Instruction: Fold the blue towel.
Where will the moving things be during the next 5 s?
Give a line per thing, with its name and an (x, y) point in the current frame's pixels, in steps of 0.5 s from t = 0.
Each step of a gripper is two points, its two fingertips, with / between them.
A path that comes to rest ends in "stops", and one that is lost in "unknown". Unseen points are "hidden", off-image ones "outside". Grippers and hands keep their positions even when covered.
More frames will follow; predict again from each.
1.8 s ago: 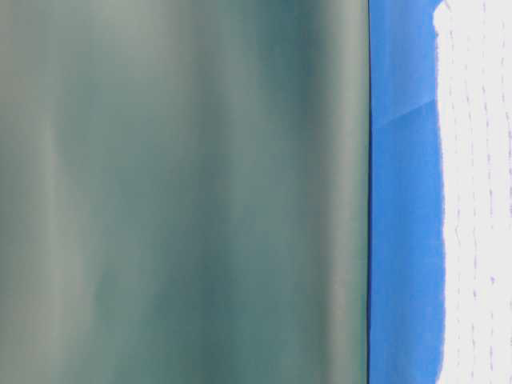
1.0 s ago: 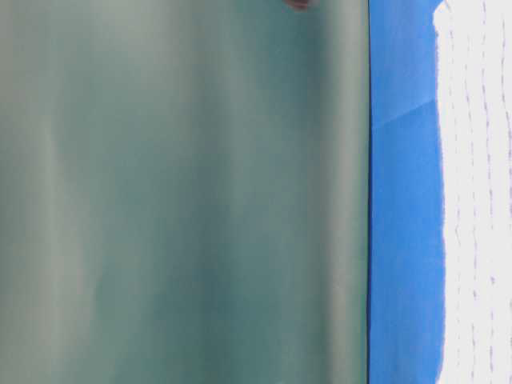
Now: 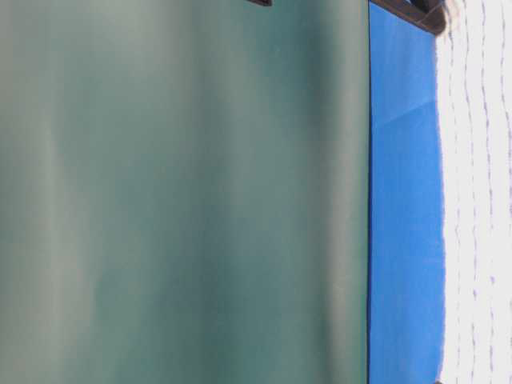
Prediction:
white towel with blue stripes: (478, 190) (471, 190) (464, 192) (468, 192) (503, 176) (510, 88) (510, 54) (510, 40) (510, 40) (510, 40) (510, 66)
left gripper: (439, 382)/(438, 382) (412, 381)/(410, 381) (391, 379)/(388, 378) outside outside outside outside outside outside outside outside
right gripper: (442, 29)/(438, 32) (417, 28)/(413, 32) (400, 23)/(396, 26) (414, 4)/(410, 6) outside outside outside outside outside outside outside

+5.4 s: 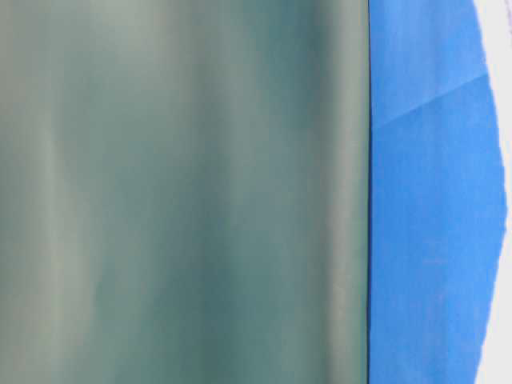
white towel with blue stripes: (507, 196) (477, 190) (460, 179) (438, 130) (423, 80) (419, 61) (439, 114) (452, 143) (457, 162) (462, 180) (462, 181)
left gripper: outside outside (414, 306)/(405, 298) (425, 172)/(416, 166) outside outside (474, 74)/(463, 69) (497, 115)/(485, 109) (452, 197)/(436, 189) (404, 281)/(384, 270) (399, 342)/(378, 328)
right gripper: outside outside (348, 52)/(344, 56) (321, 89)/(317, 93) (303, 109)/(299, 113) (306, 109)/(303, 112) (320, 161)/(316, 165) (344, 180)/(339, 184) (347, 155)/(342, 159) (349, 127)/(343, 132) (372, 43)/(351, 47)

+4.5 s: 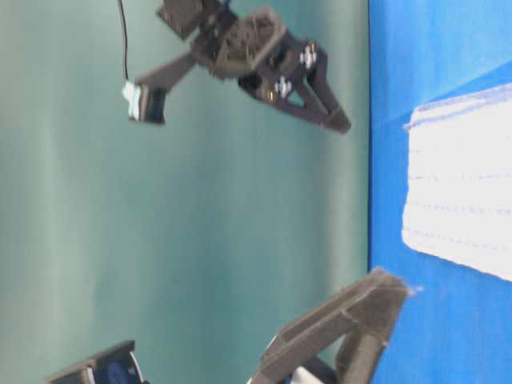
white towel with blue stripes: (462, 181) (462, 181) (462, 181) (462, 181) (462, 181) (462, 181) (461, 181) (442, 180) (447, 178) (464, 180) (496, 193)
left gripper: (402, 285)/(382, 274) (399, 345)/(378, 331) (382, 314)/(370, 306) (376, 272)/(369, 269) (399, 241)/(392, 238) (421, 231)/(416, 228) (416, 234)/(411, 230) (370, 231)/(365, 228) (398, 256)/(391, 252) (451, 291)/(443, 284) (510, 328)/(507, 320)
right gripper: (349, 126)/(343, 131) (373, 40)/(351, 44) (364, 62)/(351, 66) (380, 103)/(375, 108) (418, 127)/(413, 132) (425, 124)/(420, 129) (424, 122)/(420, 127) (389, 119)/(384, 124) (412, 102)/(406, 108) (458, 81)/(452, 89) (510, 61)/(509, 70)

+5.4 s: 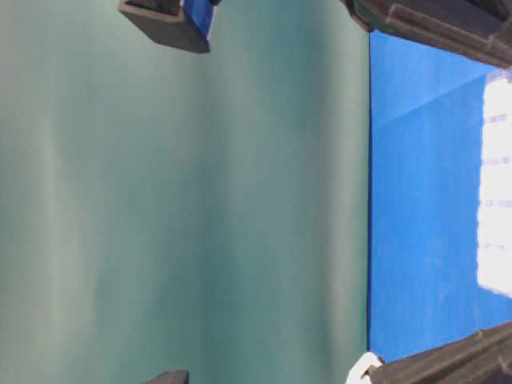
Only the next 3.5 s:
left gripper: (510, 336)/(510, 324) (510, 345)/(491, 312) (510, 352)/(474, 302) outside outside outside outside outside
right gripper: (510, 48)/(510, 65) (510, 32)/(499, 70) (510, 20)/(490, 74) outside outside outside outside outside

